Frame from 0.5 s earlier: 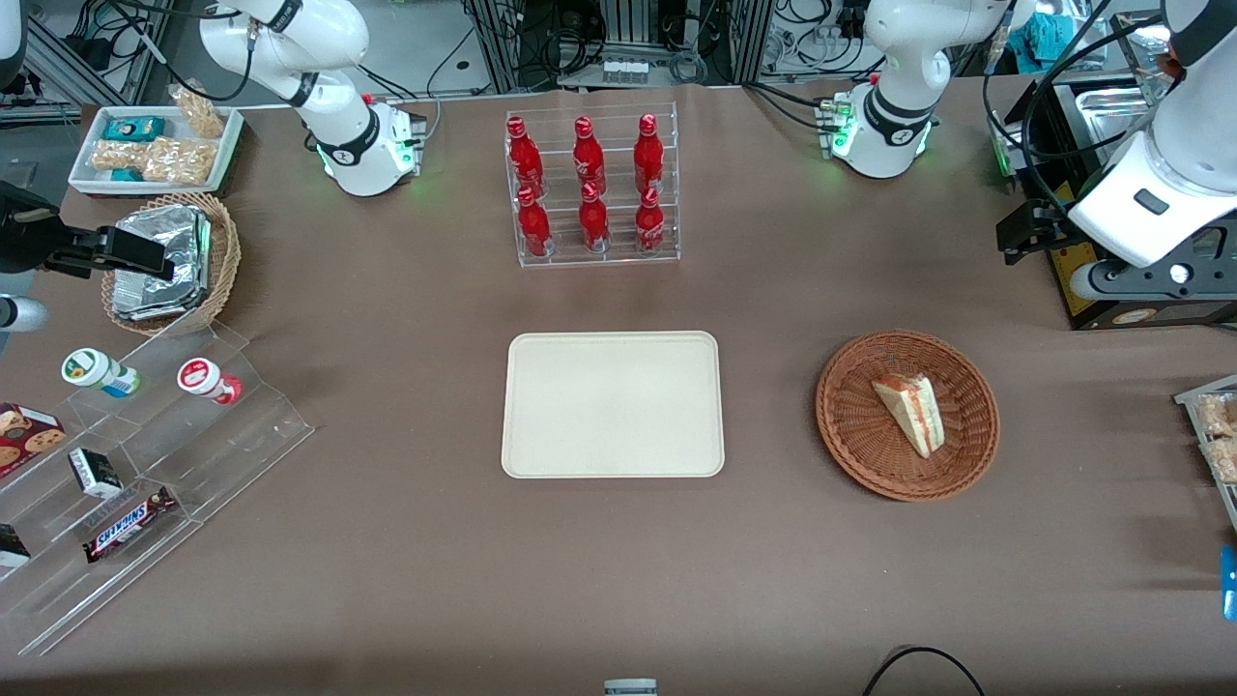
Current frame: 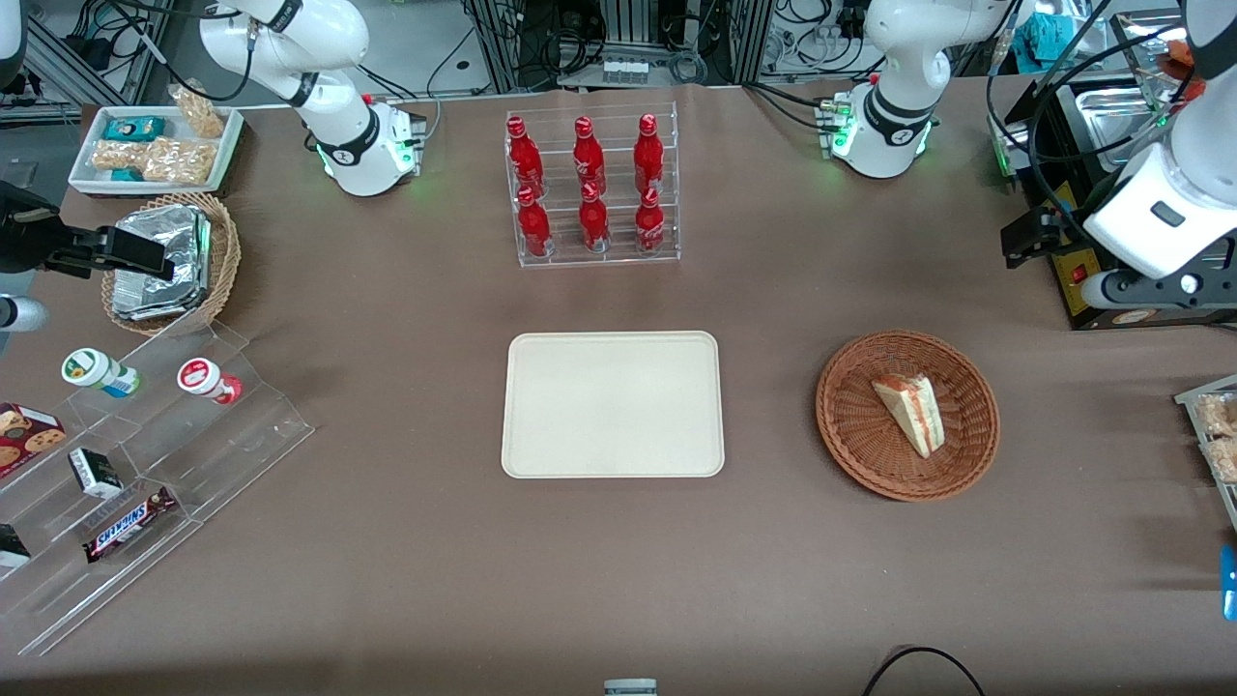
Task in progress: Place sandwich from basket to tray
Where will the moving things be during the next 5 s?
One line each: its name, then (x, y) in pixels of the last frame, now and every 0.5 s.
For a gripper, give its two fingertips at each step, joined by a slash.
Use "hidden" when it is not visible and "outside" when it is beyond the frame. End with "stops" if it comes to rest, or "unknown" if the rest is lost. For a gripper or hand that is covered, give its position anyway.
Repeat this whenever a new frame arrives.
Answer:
triangular sandwich: (912, 412) (912, 412) (912, 412) (912, 412) (912, 412) (898, 414) (831, 407) (656, 371) (622, 378) stops
gripper: (1013, 261)/(1100, 259) (967, 342)/(1037, 331) (900, 399)/(953, 385) (902, 400)/(947, 378) (891, 417)/(930, 392) (901, 409)/(915, 399) (826, 397)/(836, 393) (651, 351)/(659, 351) (619, 357)/(629, 356) (623, 383)/(662, 379) (747, 382)/(809, 367)

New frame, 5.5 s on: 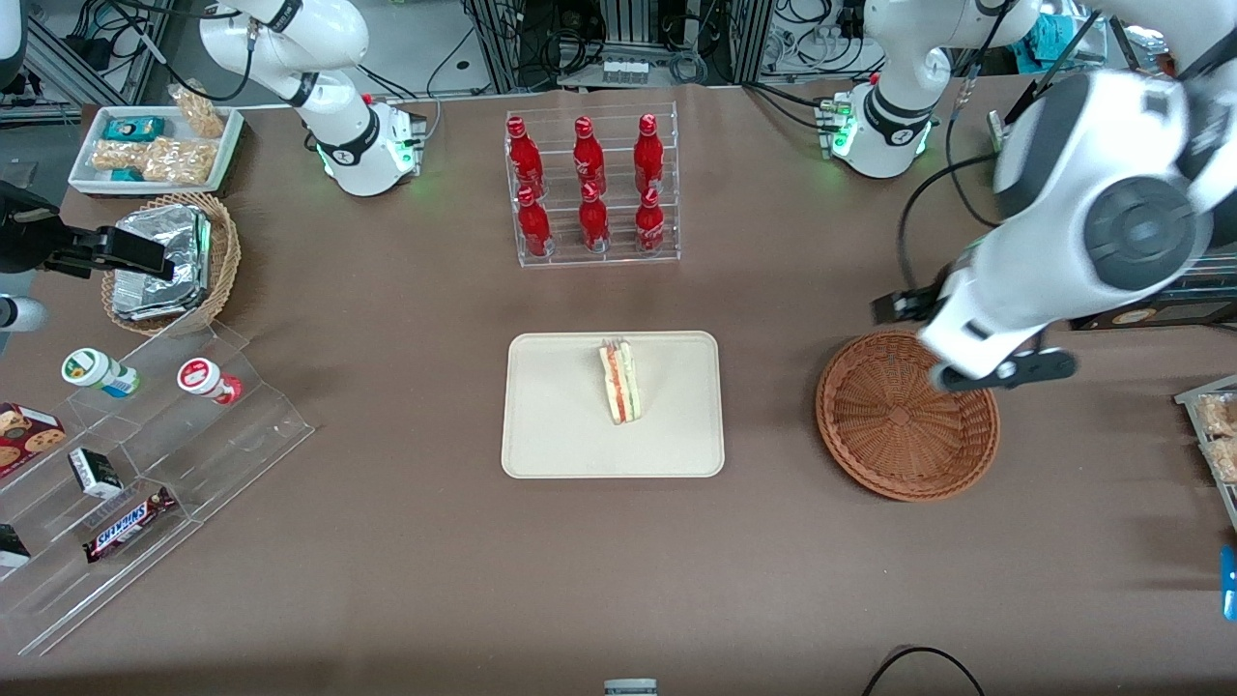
gripper: (891, 315)/(965, 305) (968, 278)/(1052, 266) (995, 281)/(1081, 268) (997, 288)/(1083, 277) (1002, 297)/(1087, 290) (1013, 297)/(1096, 289) (1015, 275)/(1099, 270) stops

